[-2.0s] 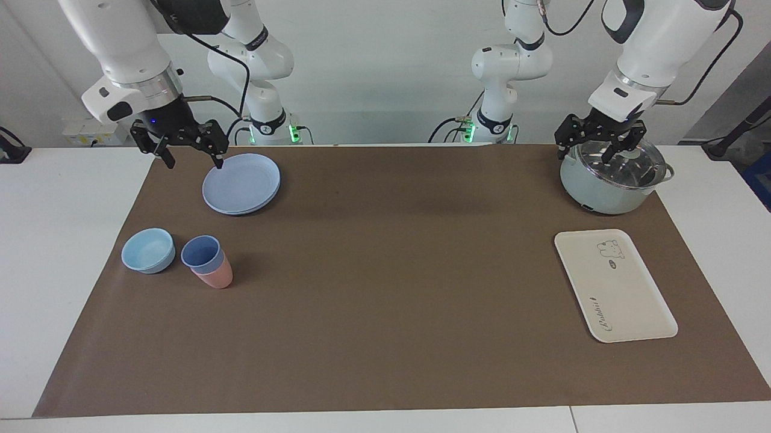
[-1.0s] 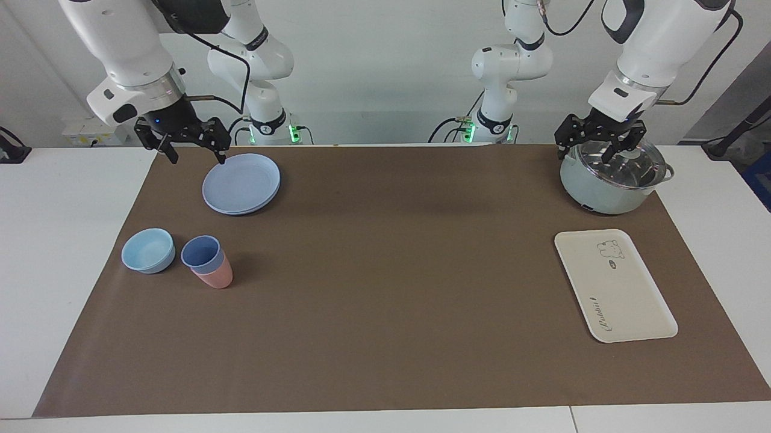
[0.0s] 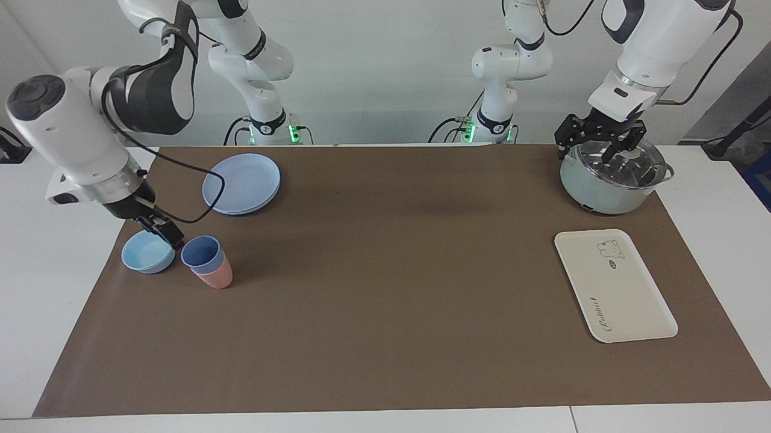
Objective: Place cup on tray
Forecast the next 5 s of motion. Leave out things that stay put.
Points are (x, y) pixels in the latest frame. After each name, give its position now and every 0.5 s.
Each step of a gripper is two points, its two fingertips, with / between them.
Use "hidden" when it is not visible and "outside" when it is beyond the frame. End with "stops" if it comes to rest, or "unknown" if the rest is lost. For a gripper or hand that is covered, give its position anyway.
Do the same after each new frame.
blue cup: (207, 261) (207, 261) (207, 261) (207, 261) (207, 261) (207, 261) (218, 252) (261, 223) (317, 198) (348, 185) (354, 183)
pink cup: (211, 267) (211, 267) (211, 267) (211, 267) (211, 267) (211, 267) (221, 260) (262, 232) (317, 207) (347, 195) (352, 194)
robot's left gripper: (563, 156)/(604, 159) (563, 156)/(604, 159) (563, 156)/(604, 159) (563, 156)/(604, 159) (563, 156)/(604, 159) (563, 156)/(604, 159) (562, 157)/(603, 160) (530, 167)/(567, 165) (436, 165)/(468, 162) (382, 172)/(408, 172) (368, 176)/(392, 176)
robot's right gripper: (153, 230)/(179, 247) (154, 262)/(165, 285) (175, 275)/(181, 301) (196, 271)/(202, 297) (202, 264)/(206, 290) (212, 261)/(215, 287) (227, 255)/(229, 278) (256, 231)/(260, 255) (318, 203)/(324, 229) (347, 190)/(352, 216) (348, 190)/(353, 216)

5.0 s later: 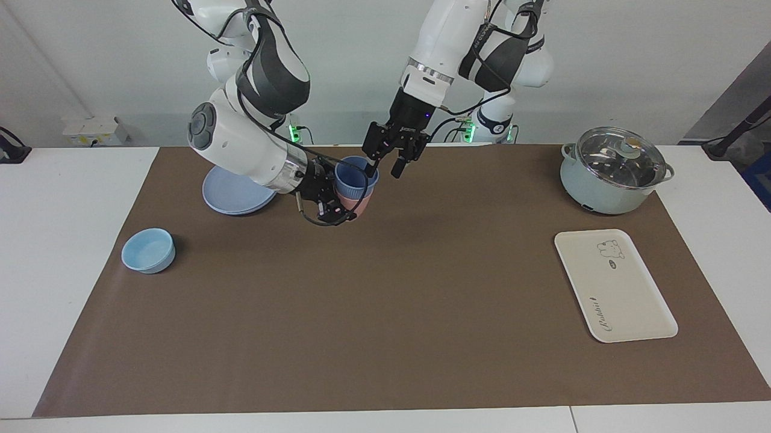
blue cup: (354, 183) (354, 183) (355, 181) (412, 175) (517, 212) (597, 243) (612, 251) (607, 255) stops
pink cup: (352, 194) (351, 195) (348, 197) (301, 214) (256, 240) (237, 265) (227, 273) (221, 275) (213, 277) stops
robot's left gripper: (369, 175)/(394, 176) (372, 180)/(376, 180) (373, 168)/(375, 168) (420, 162)/(422, 161) (545, 205)/(546, 205) (631, 243)/(633, 242) (628, 251)/(631, 251) (624, 253)/(635, 253) (620, 237)/(655, 241) (589, 207)/(627, 214) (546, 185)/(582, 191)
robot's right gripper: (348, 190)/(353, 216) (347, 191)/(352, 218) (340, 195)/(343, 222) (306, 206)/(305, 233) (260, 235)/(255, 263) (244, 261)/(238, 288) (233, 266)/(226, 293) (227, 270)/(218, 297) (209, 267)/(197, 299) (180, 251)/(179, 278) (196, 230)/(214, 247)

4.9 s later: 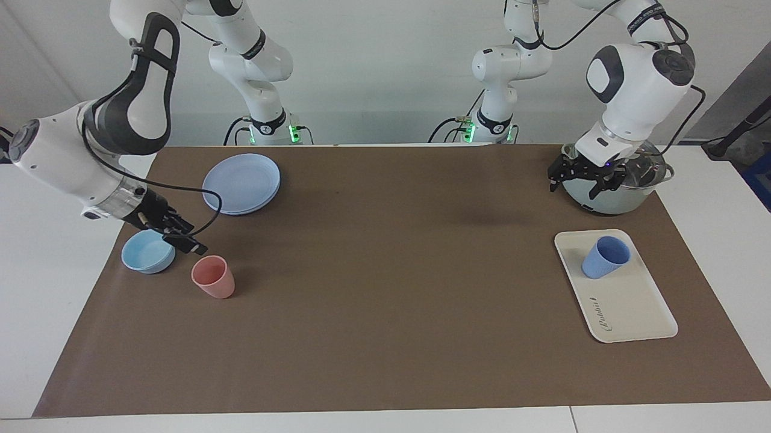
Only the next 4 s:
robot's left gripper: (554, 189)/(591, 195) (515, 177)/(552, 180) (545, 154)/(585, 157) (557, 161)/(597, 164) (561, 153)/(601, 157) stops
robot's right gripper: (192, 231)/(204, 251) (206, 220)/(238, 230) (182, 196)/(220, 205) (173, 175)/(214, 181) (174, 171)/(215, 176) stops

